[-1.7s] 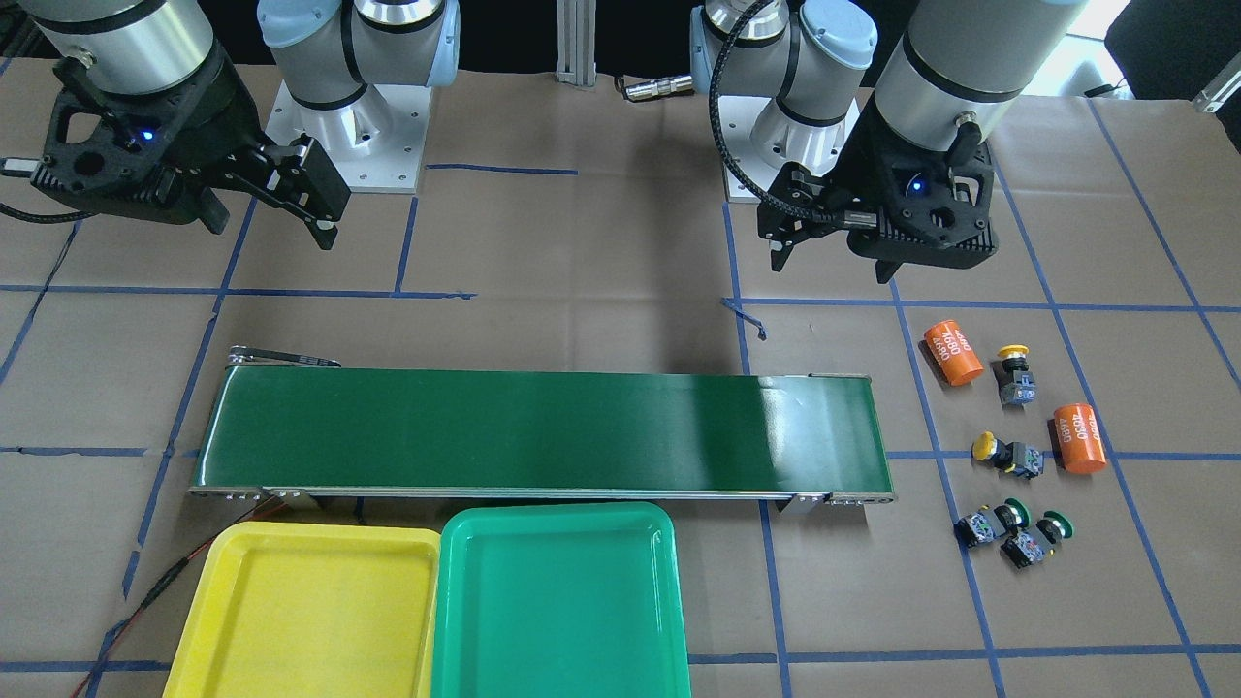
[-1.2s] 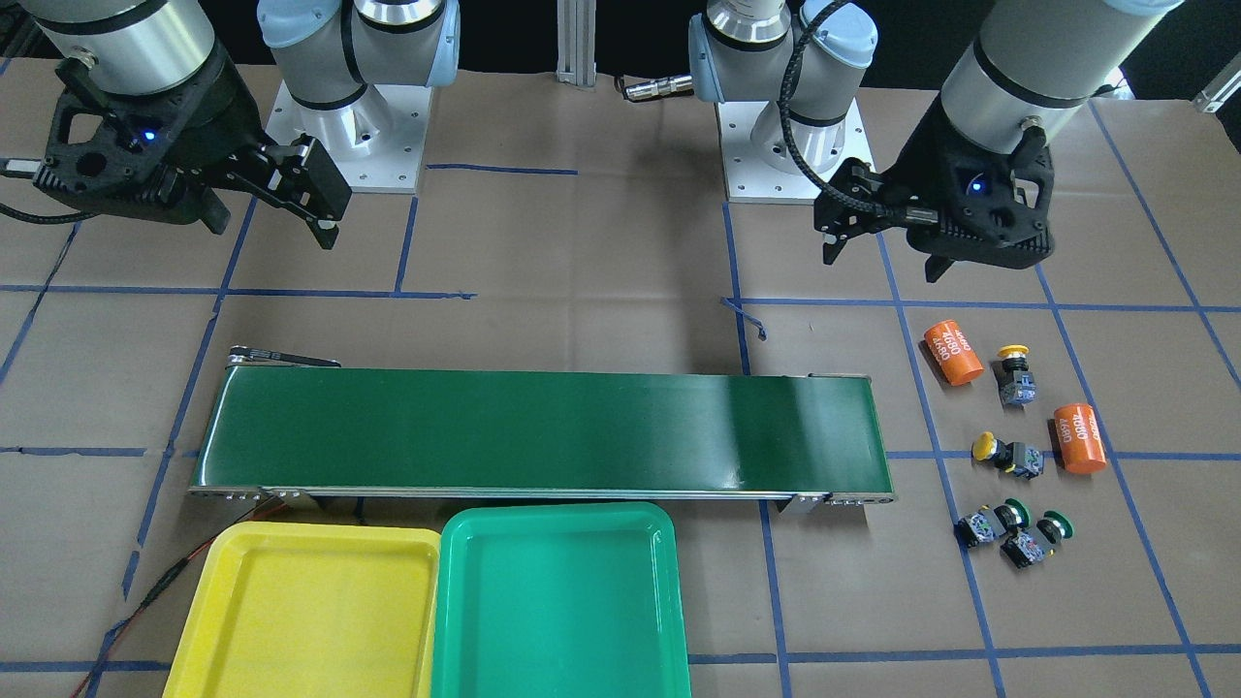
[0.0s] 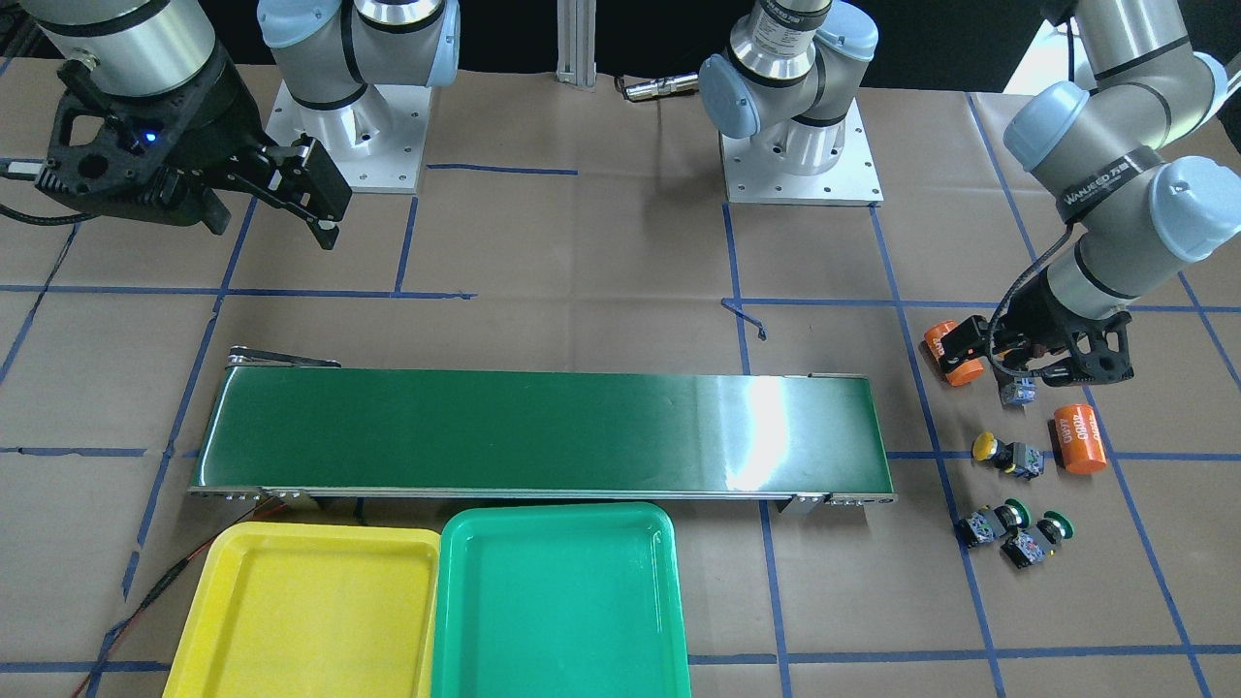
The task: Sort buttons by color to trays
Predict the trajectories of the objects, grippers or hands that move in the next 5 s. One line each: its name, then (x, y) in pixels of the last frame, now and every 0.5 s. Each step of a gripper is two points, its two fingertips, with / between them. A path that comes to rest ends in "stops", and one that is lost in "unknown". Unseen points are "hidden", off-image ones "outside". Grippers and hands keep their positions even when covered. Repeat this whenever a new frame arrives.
orange cylinder: (952, 351) (952, 351) (952, 351) (955, 361) (909, 376) (855, 390) (834, 399) (820, 406) (783, 411) (746, 415) (707, 415)
robot's left gripper: (1000, 364)/(941, 366) (980, 360)/(929, 365) (967, 358)/(927, 363) (963, 365)/(934, 368) (930, 392)/(894, 386) (861, 404)/(830, 379) (834, 412)/(821, 377) (820, 429)/(814, 392) (829, 445)/(815, 378) (920, 441)/(880, 378) (1046, 403)/(985, 360)
robot's right gripper: (329, 241)/(229, 226) (329, 241)/(229, 227) (330, 241)/(230, 227) (330, 241)/(230, 227) (331, 241)/(232, 227) (337, 238)/(237, 228) (349, 233)/(250, 256) (361, 226)/(282, 280) (383, 224)/(345, 298) (388, 228)/(367, 303) (393, 231)/(374, 306)

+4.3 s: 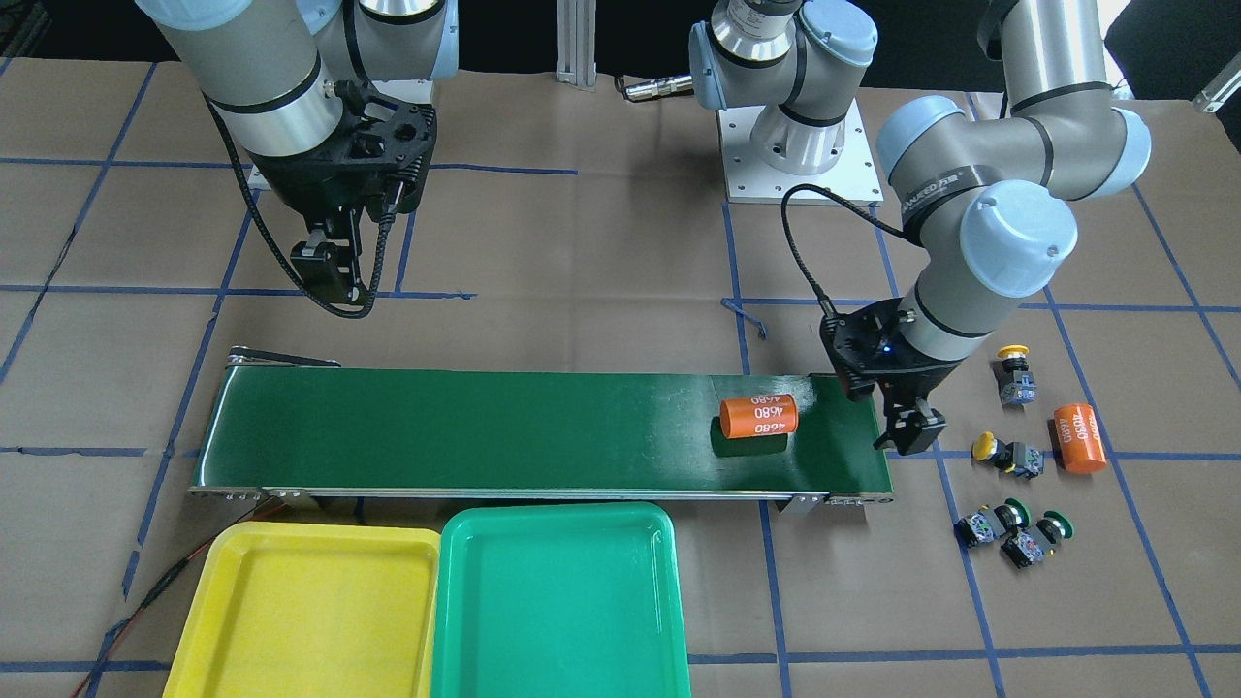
orange cylinder: (758, 415) (719, 415) (680, 415) (641, 415) (602, 415) (565, 413) (525, 413) (485, 413) (444, 412) (404, 411) (363, 410)
yellow push button: (1014, 374) (1014, 374) (1014, 374) (1014, 374) (1015, 374) (1015, 377) (977, 395) (937, 413) (861, 413) (800, 414) (773, 417)
robot's left gripper: (878, 443)/(849, 377) (1017, 420)/(960, 369) (1056, 380)/(993, 354) (1049, 381)/(990, 373) (1033, 387)/(986, 382) (1027, 380)/(1007, 378) (1032, 394)/(1010, 388) (933, 423)/(912, 405) (835, 431)/(825, 408) (803, 428)/(799, 403) (807, 439)/(797, 382)

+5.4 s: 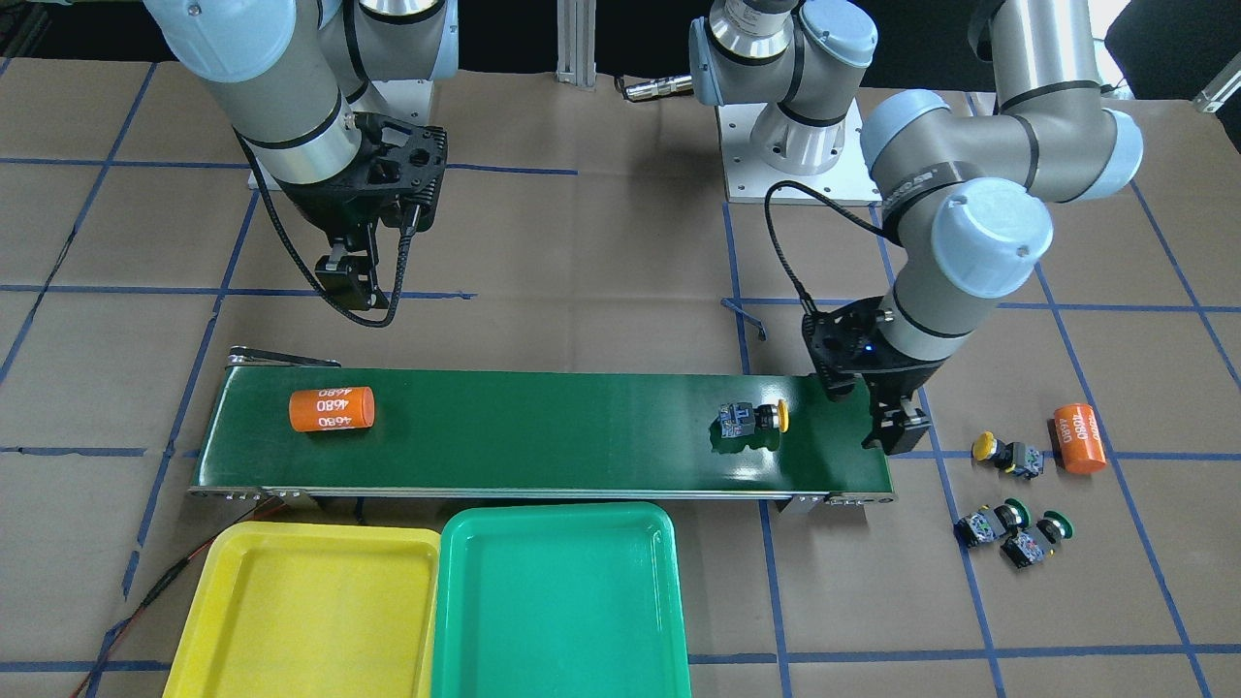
orange cylinder: (332, 409) (289, 407) (250, 405) (192, 421) (132, 439) (122, 442) stops
yellow push button: (752, 419) (711, 419) (676, 417) (635, 416) (594, 415) (556, 416) (517, 417) (479, 418) (440, 432) (401, 480) (362, 544)
yellow push button: (1008, 456) (1008, 456) (1008, 456) (1008, 456) (1008, 456) (991, 444) (971, 431) (950, 417) (867, 418) (806, 420) (770, 418)
robot's left gripper: (862, 442)/(836, 374) (982, 438)/(936, 377) (1030, 440)/(1000, 376) (1028, 461)/(1020, 400) (1019, 481)/(1016, 422) (1013, 490)/(1011, 437) (1014, 477)/(1012, 450) (984, 439)/(978, 410) (881, 434)/(873, 404) (810, 434)/(802, 405) (828, 451)/(808, 395)
robot's right gripper: (398, 229)/(381, 303) (398, 231)/(381, 304) (394, 256)/(376, 328) (395, 271)/(382, 343) (433, 315)/(422, 385) (508, 347)/(503, 413) (527, 378)/(525, 441) (484, 402)/(480, 460) (455, 427)/(452, 453) (410, 449)/(407, 474) (344, 535)/(343, 565)

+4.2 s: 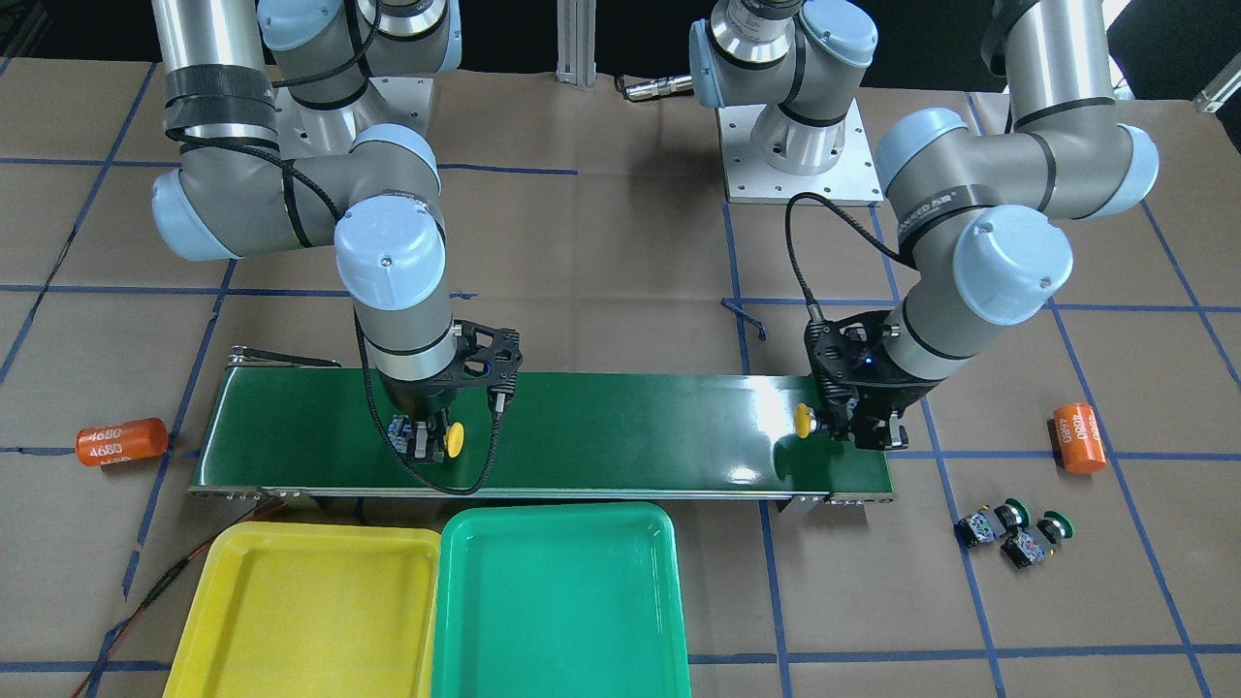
yellow push button: (427, 438) (388, 502) (348, 566) (329, 592) stops
yellow push button: (830, 421) (794, 419) (758, 418) (722, 417) (685, 417) (648, 417) (608, 416) (568, 415) (532, 418) (497, 421) (443, 463)
green push button: (991, 522) (991, 522) (991, 522) hidden hidden hidden hidden hidden hidden (785, 419) (761, 419)
robot's left gripper: (845, 435)/(836, 405) (807, 434)/(799, 405) (860, 465)/(828, 398) (959, 525)/(912, 456) (989, 561)/(946, 493) (987, 556)/(955, 496) (973, 541)/(957, 510) (919, 493)/(907, 462) (818, 439)/(813, 410) (802, 445)/(794, 398) (878, 469)/(851, 404)
robot's right gripper: (441, 432)/(438, 456) (393, 470)/(391, 496) (328, 555)/(327, 589) (315, 533)/(309, 615) (392, 432)/(382, 512) (465, 372)/(455, 446) (538, 362)/(527, 430) (566, 365)/(556, 430) (525, 384)/(517, 449) (492, 404)/(483, 450) (450, 423)/(445, 452)

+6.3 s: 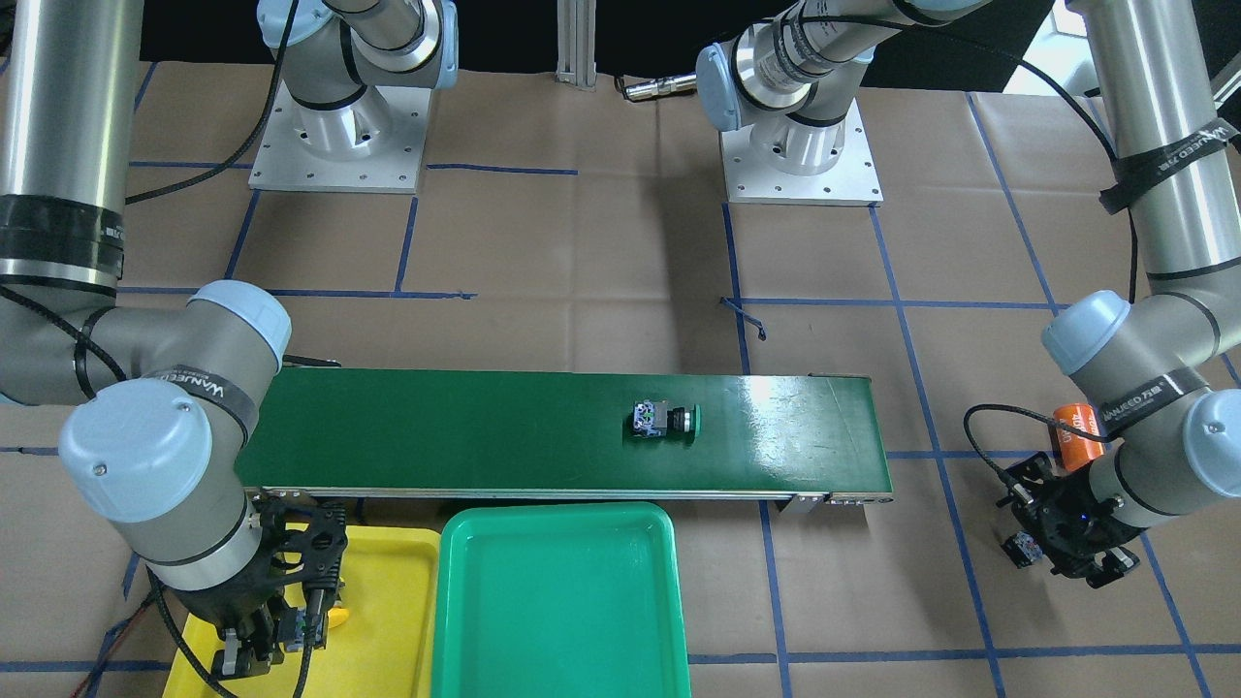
yellow push button: (283, 628) (301, 650) (318, 671) stops
green push button: (665, 419) (626, 419) (587, 419) (550, 419) (512, 419) (475, 419) (430, 428) (382, 439) (375, 466) (443, 523) (490, 564)
green push button: (1037, 539) (1027, 524) (1017, 509) (944, 481) (866, 452) (788, 423) (742, 416) (705, 415) (667, 415) (631, 413) (594, 413)
robot's left gripper: (1049, 567)/(999, 506) (1032, 558)/(1004, 518) (1016, 535)/(998, 506) (902, 464)/(891, 433) (815, 427)/(810, 397) (803, 443)/(797, 391) (921, 465)/(890, 395) (1084, 459)/(1024, 399) (1139, 453)/(1074, 407) (1117, 466)/(1059, 426) (1096, 464)/(1052, 432)
robot's right gripper: (280, 613)/(272, 653) (286, 622)/outside (334, 501)/(312, 592) (423, 388)/(406, 467) (512, 362)/(500, 431) (480, 389)/(472, 455) (441, 394)/(430, 458) (396, 422)/(389, 454) (364, 449)/(354, 483) (428, 505)/(421, 541) (524, 542)/(520, 596)

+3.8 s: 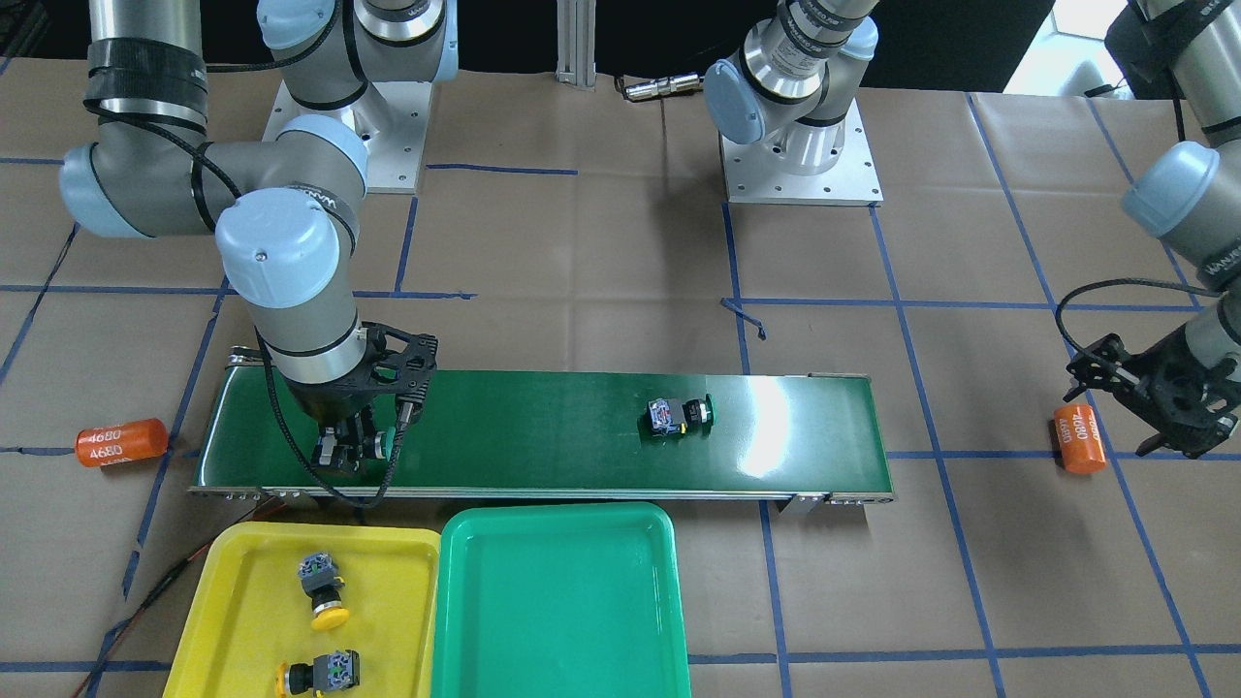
green push button: (351, 446) (419, 503) (478, 553) (512, 584) (539, 609) stops
green push button: (681, 415) (644, 414) (607, 413) (570, 413) (532, 413) (493, 413) (451, 424) (410, 436) (369, 449) (415, 547) (462, 646)
orange cylinder: (1078, 438) (1078, 438) (1073, 439) (1053, 441) (1013, 441) (891, 437) (846, 428) (800, 418) (754, 409) (715, 409) (676, 409)
robot's left gripper: (1129, 452)/(1063, 401) (1131, 462)/(1070, 420) (1100, 466)/(1051, 431) (1092, 455)/(1061, 433) (1022, 464)/(995, 432) (886, 456)/(873, 417) (822, 432)/(815, 395) (813, 431)/(803, 385) (846, 386)/(812, 316) (885, 324)/(820, 263) (918, 294)/(823, 267)
robot's right gripper: (370, 434)/(361, 467) (389, 485)/(380, 521) (506, 536)/(502, 577) (515, 523)/(507, 606) (476, 405)/(467, 487) (464, 361)/(458, 435) (449, 385)/(443, 451) (404, 407)/(396, 449) (359, 443)/(351, 475) (402, 522)/(393, 558) (474, 613)/(464, 654)

